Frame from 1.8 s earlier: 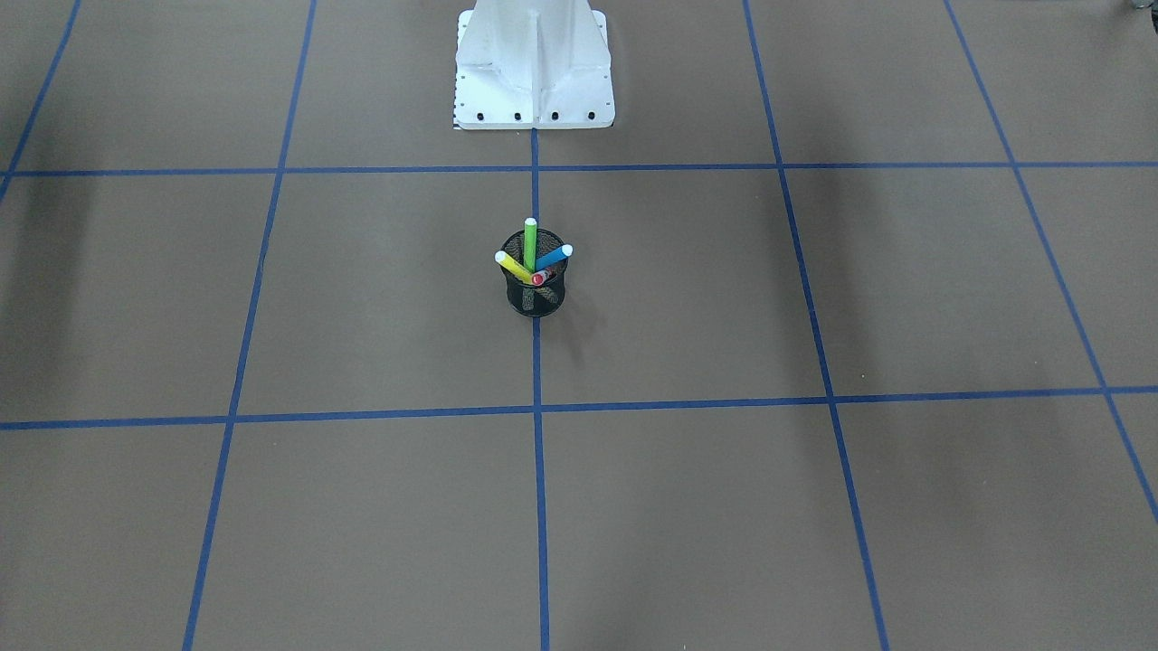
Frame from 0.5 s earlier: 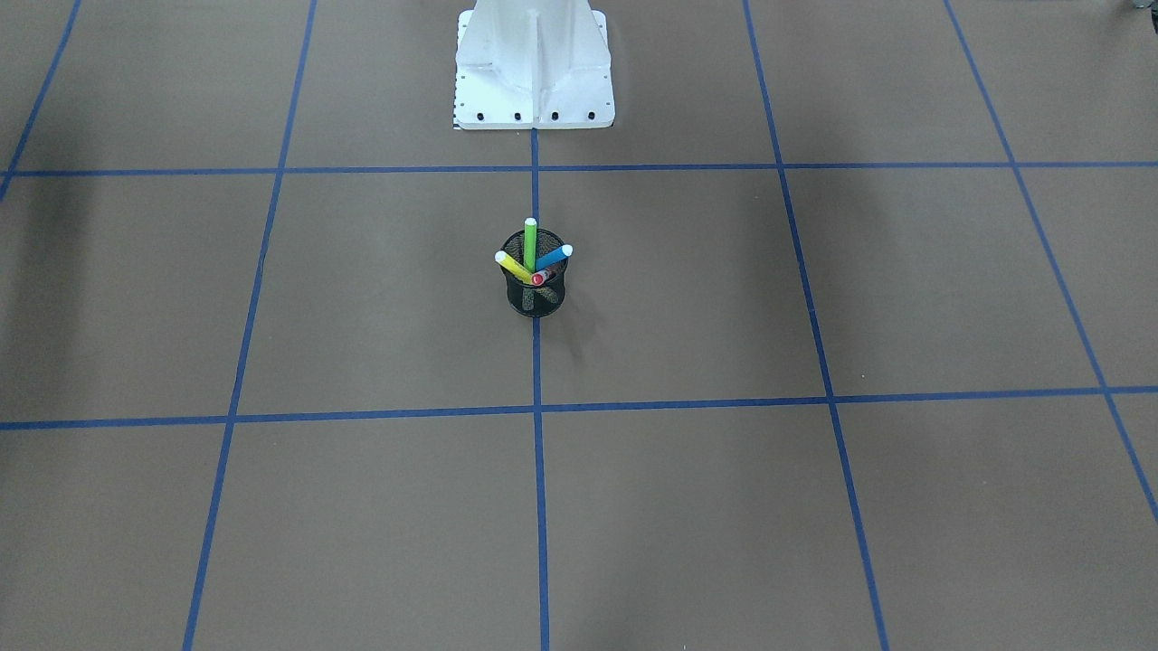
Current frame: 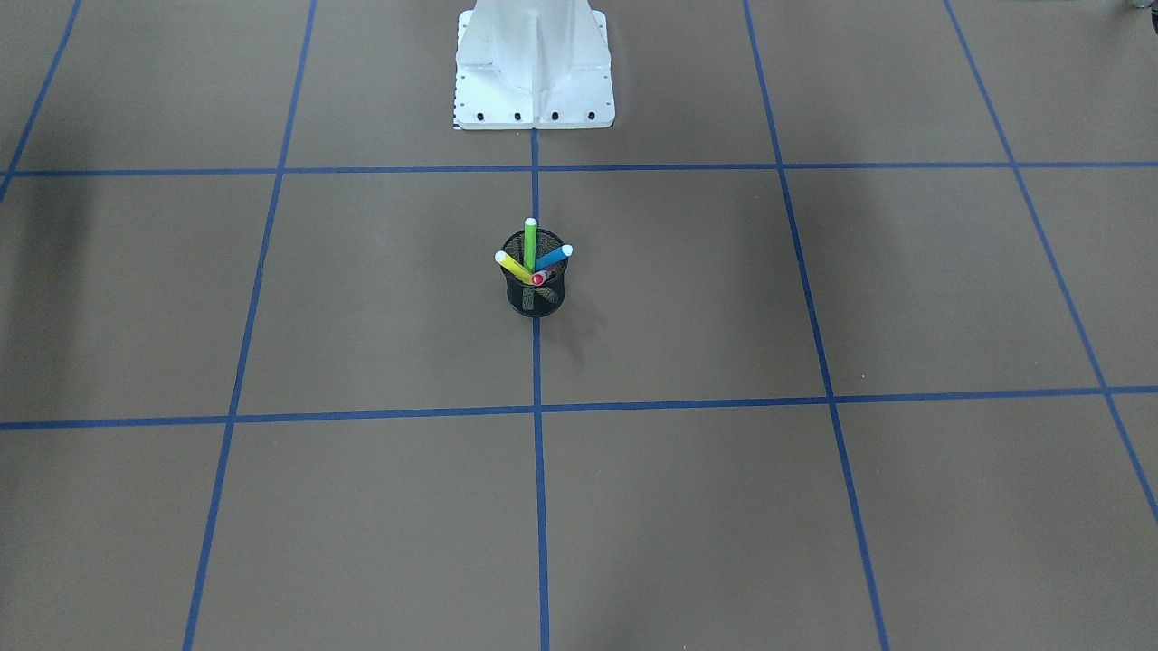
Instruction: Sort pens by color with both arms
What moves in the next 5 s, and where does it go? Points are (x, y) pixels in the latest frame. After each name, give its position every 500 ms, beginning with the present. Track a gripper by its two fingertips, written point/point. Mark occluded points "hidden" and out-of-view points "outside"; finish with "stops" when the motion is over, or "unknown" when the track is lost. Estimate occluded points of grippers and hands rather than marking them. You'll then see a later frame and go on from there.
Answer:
robot's left gripper: outside outside outside/(1074, 242) (994, 303)/(915, 259) (804, 304)/(731, 266) (668, 324)/(598, 294) (615, 292)/(552, 270) (577, 262)/(535, 249) (578, 259)/(539, 248) stops

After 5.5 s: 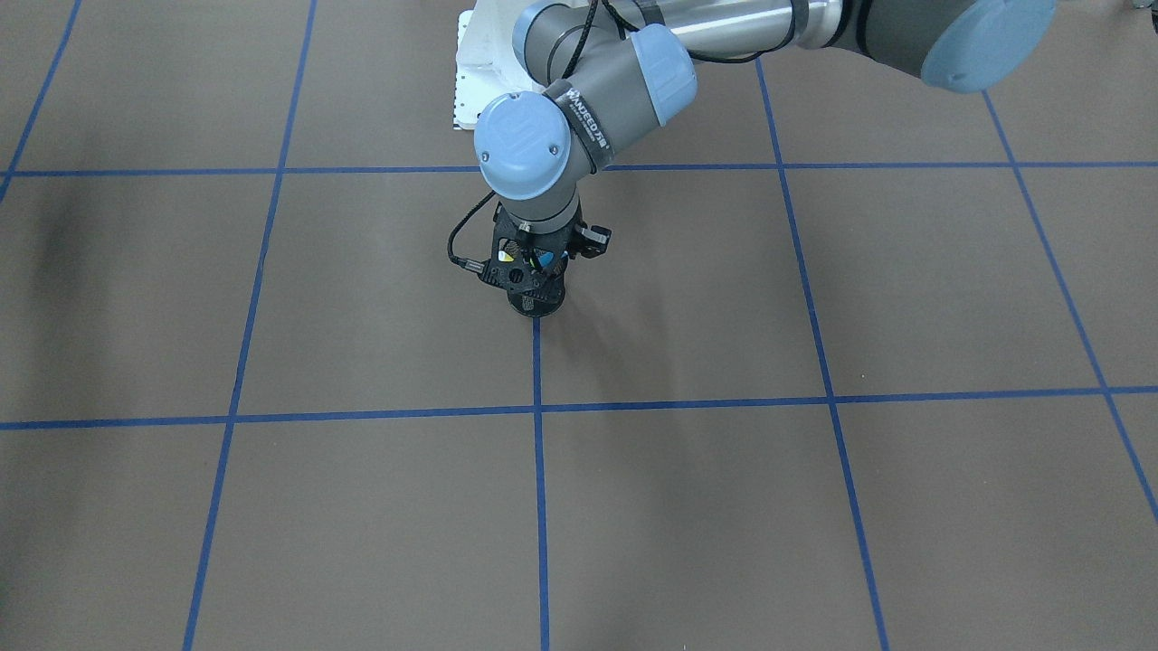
blue pen: (539, 266) (540, 262) (541, 258) (542, 250) (548, 231) (553, 212) (536, 242) (499, 321) (461, 399) (446, 455) (454, 487)
robot's left gripper: (574, 252)/(546, 244) (572, 251)/(549, 244) (564, 247)/(550, 242) (559, 231)/(546, 226) (565, 206)/(552, 201) (574, 175)/(559, 171) (559, 196)/(543, 194) (512, 289)/(495, 289) (469, 365)/(452, 366) (451, 413)/(436, 415) (465, 444)/(450, 446)

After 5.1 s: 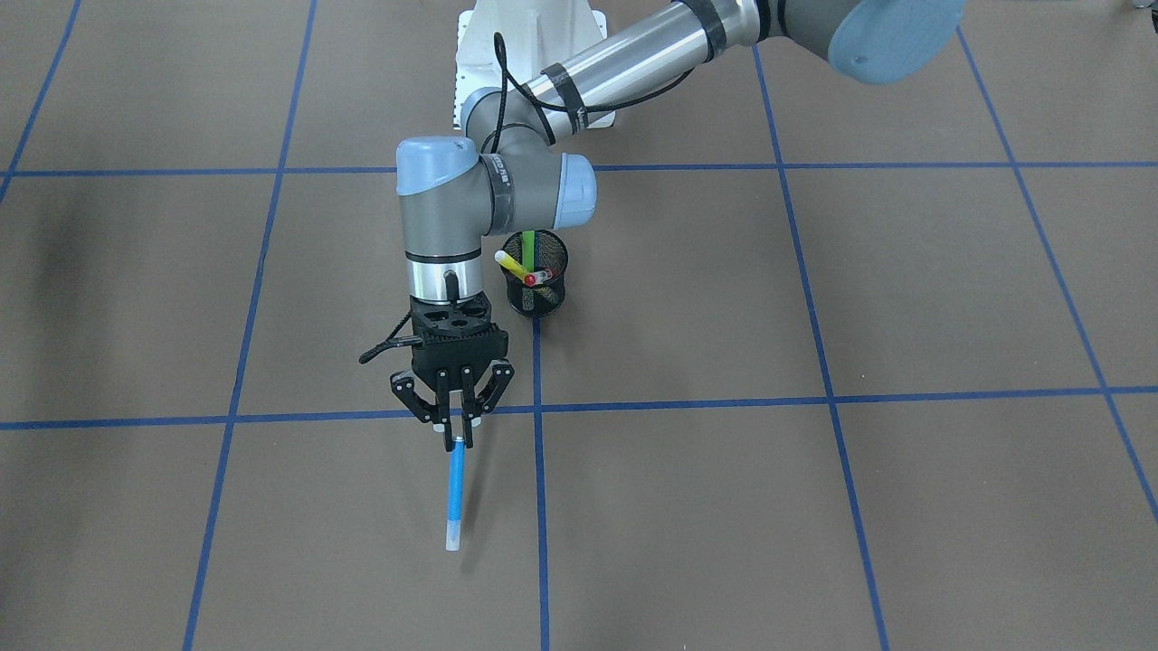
blue pen: (456, 492) (441, 487) (427, 483) stops
robot's left gripper: (465, 445)/(451, 448) (453, 450)/(439, 453) (436, 435)/(422, 438) (443, 427)/(406, 432) (434, 405)/(356, 408) (459, 355)/(376, 356) (601, 307)/(516, 299) (792, 296)/(706, 276) (948, 314)/(860, 287) (1087, 312)/(998, 284) (1122, 307)/(1034, 275)
robot's right gripper: outside outside outside outside outside outside (74, 350)/outside (255, 303)/(164, 312) (444, 281)/(351, 289) (572, 274)/(486, 284) (604, 271)/(527, 280)

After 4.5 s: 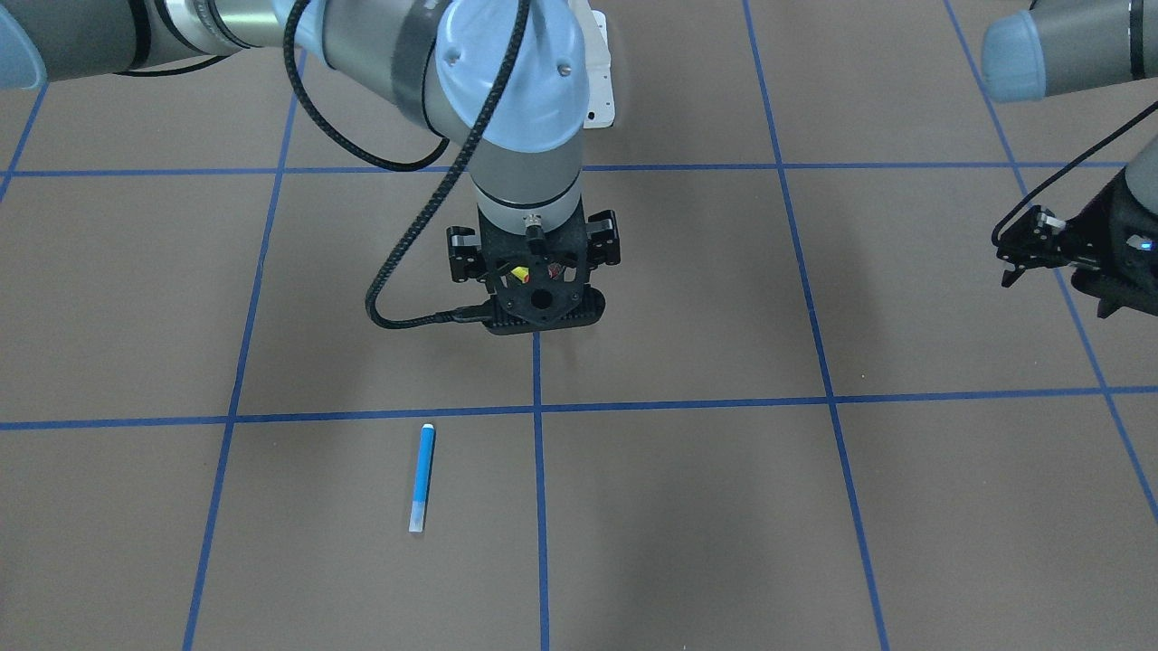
red and white marker: (539, 278) hidden hidden hidden hidden hidden hidden hidden hidden hidden (488, 337)
robot's left gripper: (1092, 311)/(1003, 283) (1122, 306)/(1034, 275) (1123, 305)/(1033, 274) (1123, 300)/(1031, 271) (1121, 299)/(1029, 270) (1120, 300)/(1027, 272) (1120, 300)/(1027, 272) (1120, 302)/(1026, 273) (1119, 303)/(1025, 274) (1114, 304)/(1020, 275) (1112, 314)/(1017, 283)
robot's right gripper: (576, 273)/(490, 284) (603, 271)/(527, 280) (574, 272)/(513, 284) (547, 284)/(510, 294) (548, 279)/(517, 289) (549, 274)/(523, 281) (540, 274)/(528, 278) (546, 265)/(533, 269) (550, 233)/(536, 237) (525, 259)/(508, 262) (479, 325)/(461, 326)

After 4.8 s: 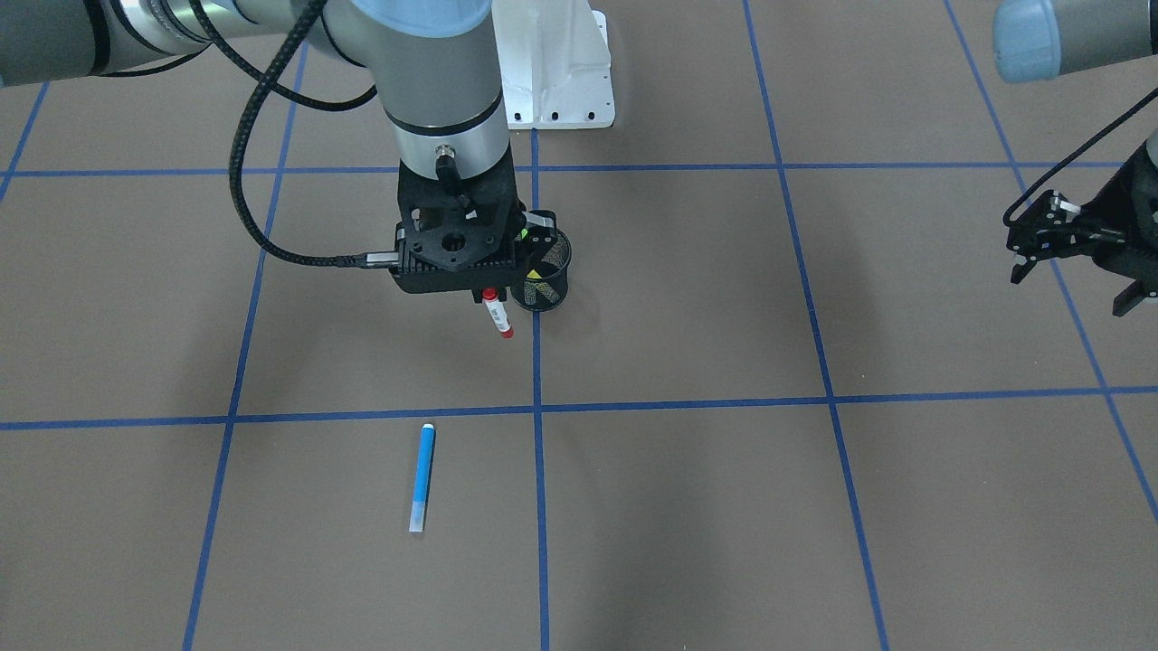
red and white marker: (492, 304) (481, 389) (471, 469) (483, 475) (494, 482) (500, 483) (504, 479) stops
robot's left gripper: (1113, 310)/(1018, 280) (1111, 320)/(1016, 288) (1111, 352)/(1019, 319) (1111, 382)/(1021, 349) (1110, 383)/(1019, 351) (1110, 383)/(1018, 350) (1109, 382)/(1018, 349) (1108, 382)/(1016, 349) (1093, 371)/(1002, 348) (992, 365)/(907, 342) (909, 351)/(827, 328)
robot's right gripper: (498, 296)/(480, 297) (458, 379)/(440, 379) (479, 436)/(462, 434) (478, 468)/(462, 465) (504, 446)/(490, 444) (511, 445)/(496, 443) (510, 454)/(475, 448) (536, 452)/(459, 441) (520, 473)/(436, 472) (450, 466)/(353, 476) (316, 412)/(210, 439)

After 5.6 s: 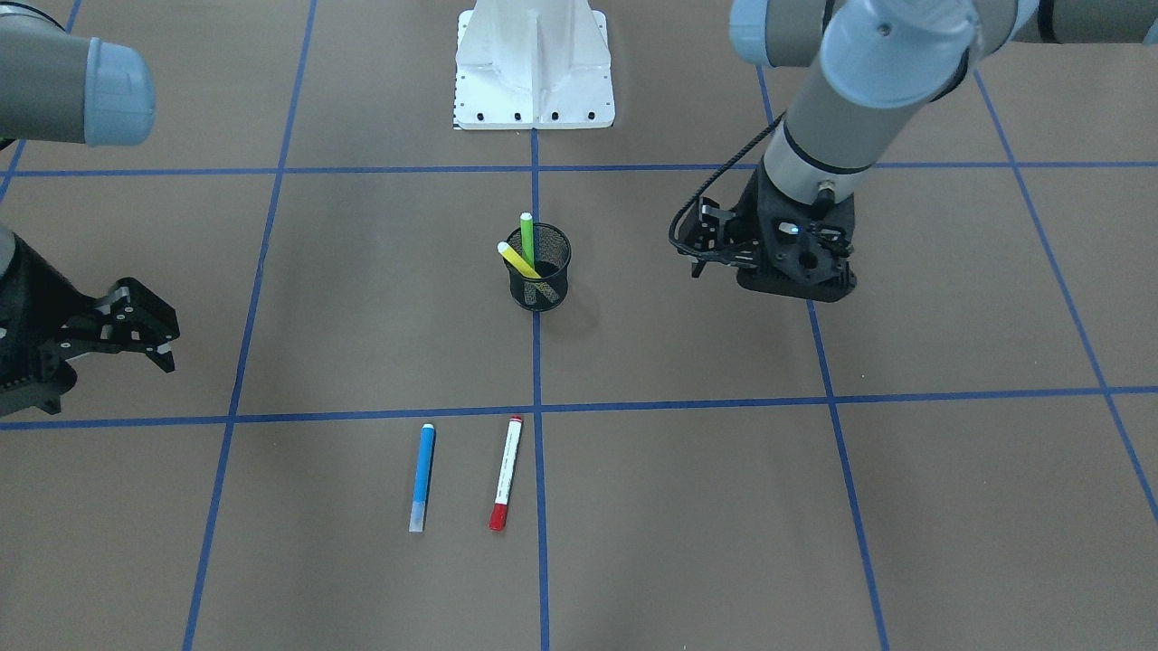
robot's left gripper: (755, 275)/(677, 262) (665, 229)/(592, 221) (597, 215)/(525, 215) (558, 218)/(489, 230) (554, 225)/(487, 236) (546, 224)/(490, 232) (537, 228)/(506, 231) (539, 227)/(507, 230) (538, 225)/(509, 227) (534, 226)/(522, 227) (527, 214)/(515, 215)
robot's right gripper: (148, 360)/(43, 400) (76, 343)/outside (64, 340)/outside stops

